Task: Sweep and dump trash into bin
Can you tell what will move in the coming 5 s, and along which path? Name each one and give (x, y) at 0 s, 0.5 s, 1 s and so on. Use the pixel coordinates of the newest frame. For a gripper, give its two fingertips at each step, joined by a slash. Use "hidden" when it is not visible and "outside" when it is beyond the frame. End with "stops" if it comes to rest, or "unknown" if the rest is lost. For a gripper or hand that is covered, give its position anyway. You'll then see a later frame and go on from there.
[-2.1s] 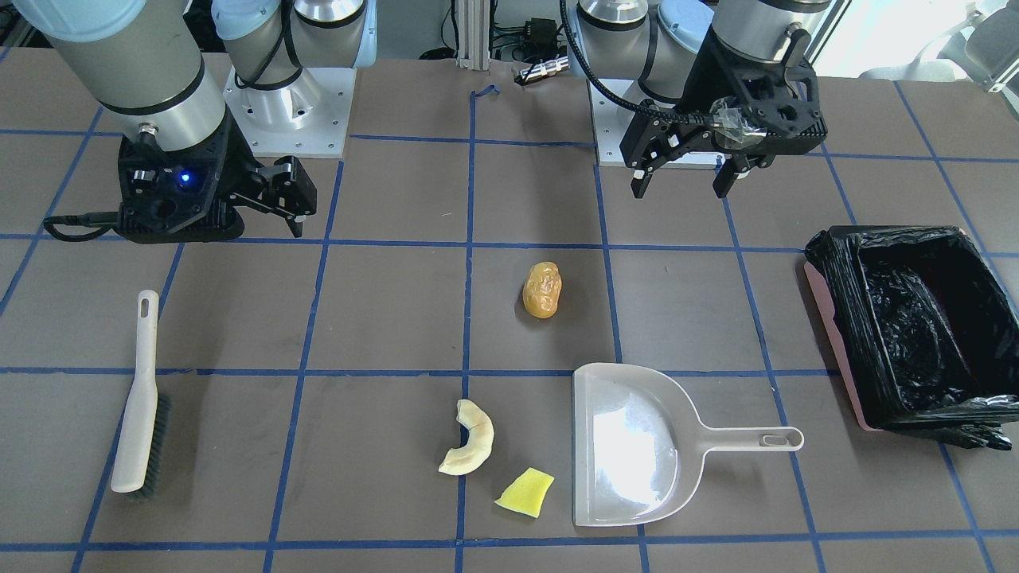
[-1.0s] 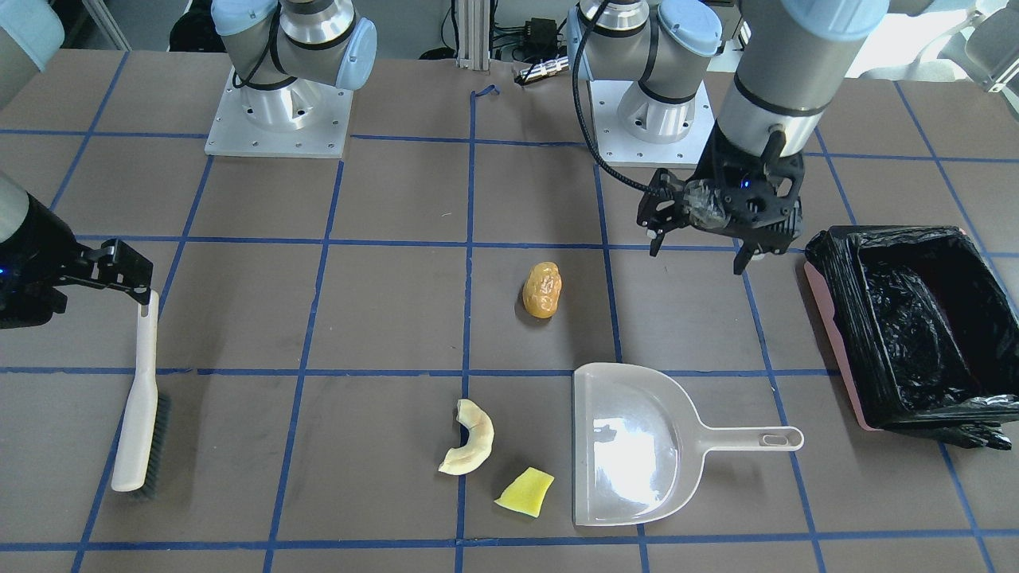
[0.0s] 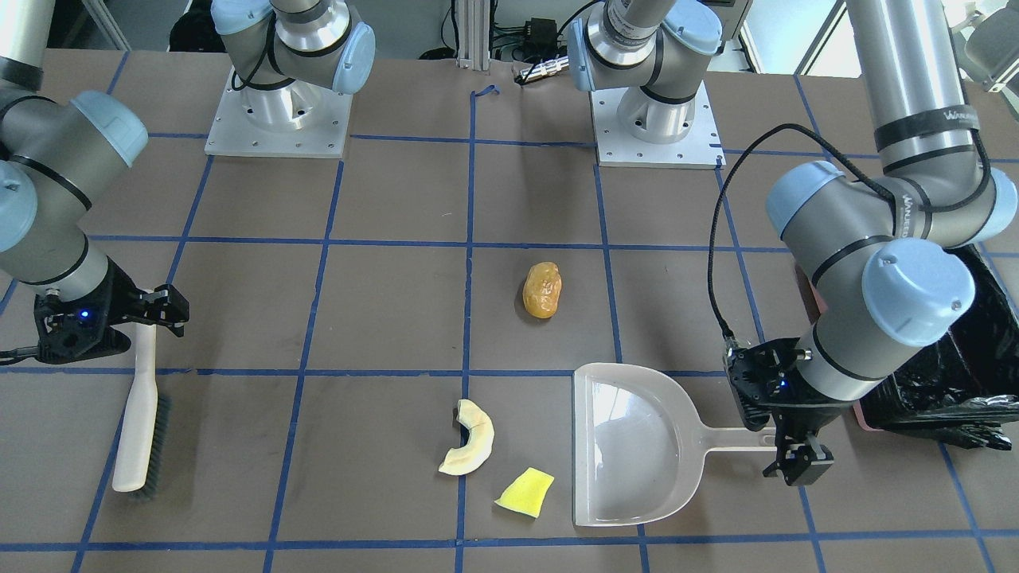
white hand brush: (140, 404) (140, 404) (142, 404) (144, 403) (154, 403) (219, 408) (284, 412) (341, 421) (385, 435) (428, 450) (481, 447)
pale curved fruit slice: (471, 438) (471, 438) (471, 438) (471, 438) (471, 438) (471, 438) (471, 438) (471, 438) (471, 438) (471, 438) (506, 431)
yellow sponge piece: (525, 492) (525, 492) (525, 492) (525, 492) (525, 492) (525, 492) (525, 492) (525, 492) (525, 492) (525, 492) (552, 484)
robot's left gripper: (763, 469)/(739, 403) (748, 491)/(735, 427) (760, 486)/(745, 425) (754, 477)/(741, 426) (744, 460)/(736, 427) (746, 456)/(741, 434) stops
robot's right gripper: (182, 332)/(121, 343) (171, 332)/(114, 342) (171, 332)/(122, 340) (163, 335)/(135, 340) (157, 336)/(139, 339) (179, 328)/(160, 330) (287, 328)/(269, 328) (373, 345)/(355, 345) (434, 366)/(416, 365) (451, 376)/(434, 375) (509, 383)/(493, 382)

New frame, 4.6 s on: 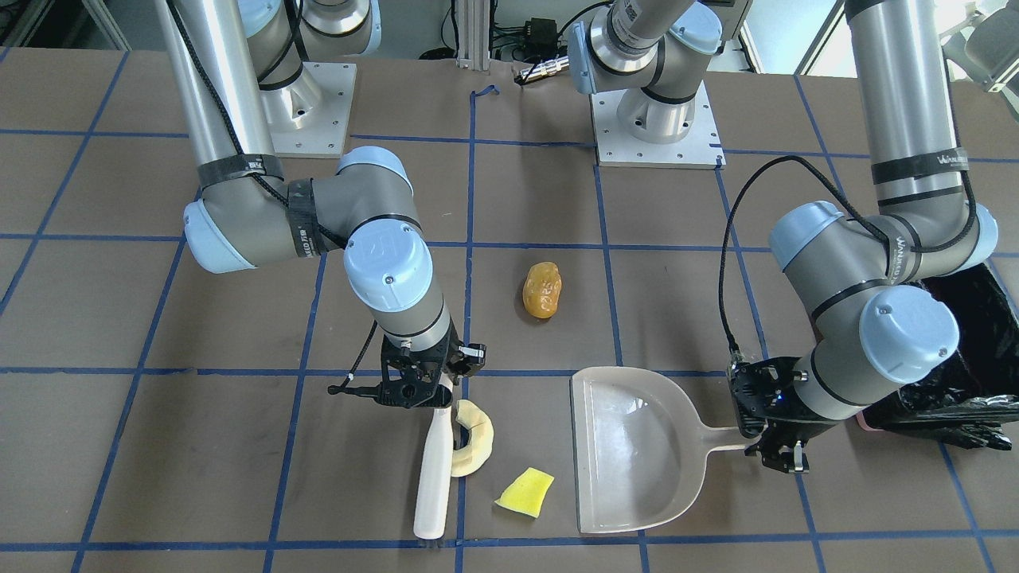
white hand brush: (435, 452) (489, 446) (544, 439) (560, 431) (566, 423) (546, 406) (463, 370) (458, 319) (470, 278) (513, 267) (544, 271)
pale plastic dustpan: (654, 447) (654, 447) (654, 447) (656, 445) (658, 442) (660, 423) (661, 365) (656, 329) (648, 302) (637, 294) (636, 295)
pale curved fruit slice: (471, 438) (512, 430) (553, 422) (576, 412) (593, 401) (604, 379) (602, 329) (598, 296) (594, 270) (590, 261) (597, 268)
yellow sponge piece: (525, 492) (556, 483) (587, 475) (610, 467) (630, 460) (645, 439) (648, 383) (643, 346) (636, 318) (624, 310) (630, 309)
orange-brown potato: (541, 290) hidden hidden hidden hidden (541, 290) (541, 290) (541, 290) (542, 290) (547, 290) (577, 308)
robot's left gripper: (744, 452)/(739, 430) (744, 452)/(739, 430) (744, 452)/(739, 430) (744, 452)/(739, 430) (744, 452)/(739, 430) (757, 434)/(752, 413) (754, 375)/(750, 355) (751, 330)/(747, 311) (729, 307)/(726, 289) (716, 301)/(713, 283) (713, 302)/(710, 284)
robot's right gripper: (457, 377)/(440, 376) (518, 383)/(502, 382) (567, 372)/(550, 370) (601, 352)/(584, 350) (618, 345)/(601, 343) (567, 335)/(549, 334) (478, 290)/(460, 289) (449, 234)/(433, 232) (487, 215)/(471, 214) (529, 206)/(514, 206) (567, 216)/(552, 216)

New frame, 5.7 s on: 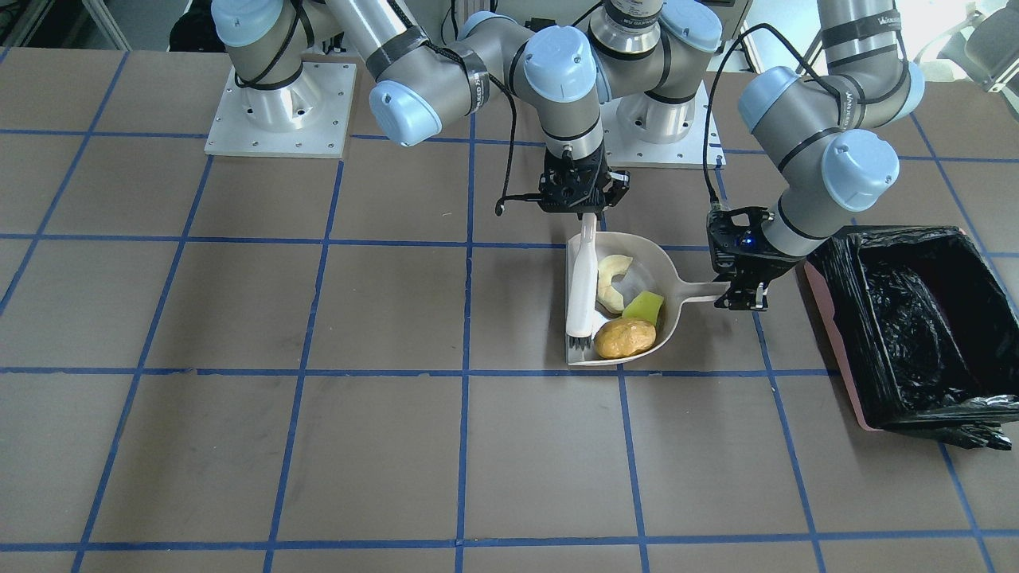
white hand brush: (583, 279) (502, 316) (394, 356) (230, 402) (125, 429) (109, 426) (98, 423) (104, 423) (109, 423) stops
pale plastic dustpan: (637, 298) (644, 309) (677, 314) (762, 307) (843, 296) (919, 278) (984, 263) (1002, 256) (1016, 248) (1012, 249) (968, 351)
pale curved fruit slice: (610, 282) (616, 293) (647, 298) (730, 289) (813, 276) (894, 256) (955, 247) (916, 282) (887, 309) stops
yellow sponge piece: (643, 309) (653, 319) (689, 323) (778, 314) (864, 300) (946, 277) (1014, 260) (1015, 270) (1009, 289) (982, 327) (970, 335)
orange-brown potato: (624, 337) (634, 349) (675, 355) (778, 349) (872, 338) (951, 320) (1003, 306) (929, 307) (872, 307) stops
robot's left gripper: (714, 305)/(711, 288) (722, 313)/(719, 295) (744, 324)/(738, 307) (827, 320)/(815, 302) (947, 276)/(932, 258) outside outside outside outside outside outside
robot's right gripper: (596, 216)/(581, 216) (544, 243)/(528, 242) (410, 287)/(393, 287) (233, 332)/(213, 334) (136, 361)/(116, 362) (119, 356)/(101, 356) (130, 353)/(112, 353) (136, 352)/(118, 352) (139, 353)/(122, 353) stops

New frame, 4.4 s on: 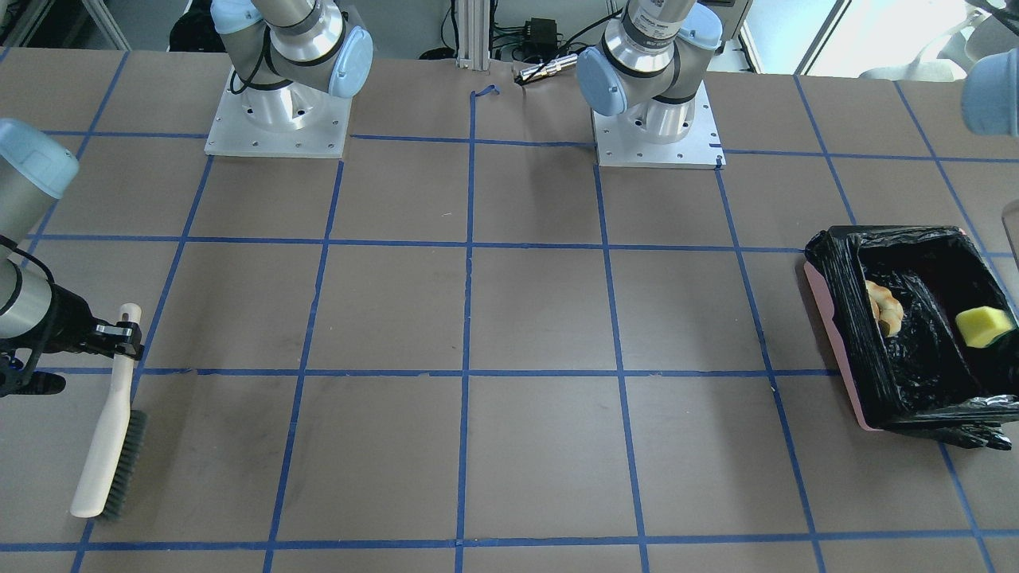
pale plastic dustpan: (1017, 236) (973, 338) (929, 440) (857, 485) (758, 476) (661, 466) (656, 462) (652, 458) stops
yellow sponge piece: (984, 326) (972, 334) (960, 342) hidden hidden hidden hidden hidden (954, 345) stops
robot's left gripper: outside outside outside (944, 488)/(924, 465) (787, 483)/(775, 460) (754, 465)/(747, 443) (736, 463)/(730, 441) (740, 460)/(735, 438) (737, 462)/(729, 427) (735, 451)/(715, 384) (752, 322)/(702, 263)
robot's right gripper: (141, 354)/(124, 354) (143, 354)/(126, 354) (146, 355)/(125, 355) (154, 357)/(106, 356) (129, 351)/(63, 351) (183, 301)/(109, 301) (264, 230)/(183, 232) (279, 205)/(197, 207) (284, 205)/(205, 207) (274, 210)/(193, 211) (250, 226)/(163, 223)

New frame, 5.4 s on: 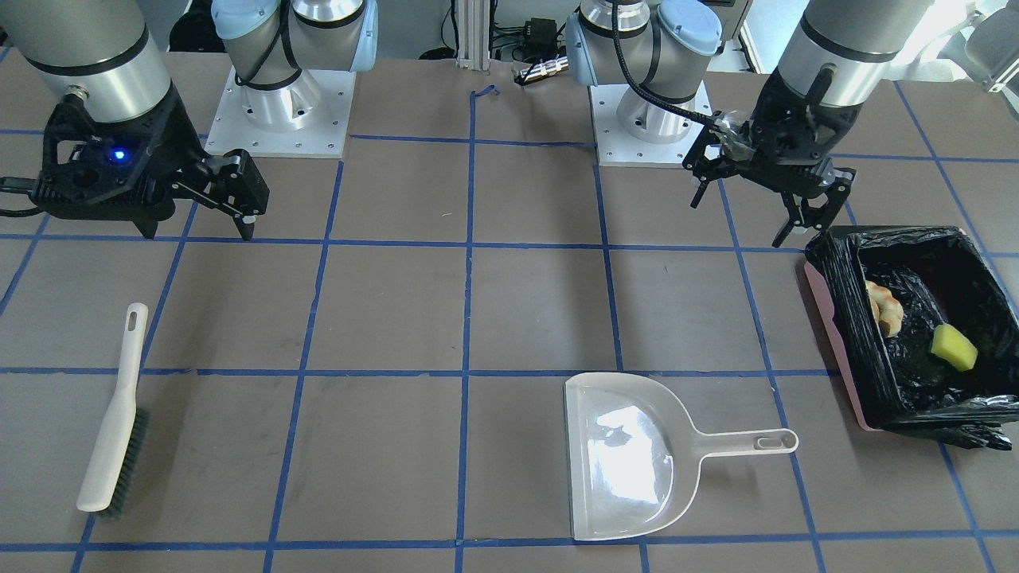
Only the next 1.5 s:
robot's left gripper: (769, 244)/(696, 206) (765, 222)/(688, 215) (712, 216)/(635, 213) (706, 210)/(630, 210)

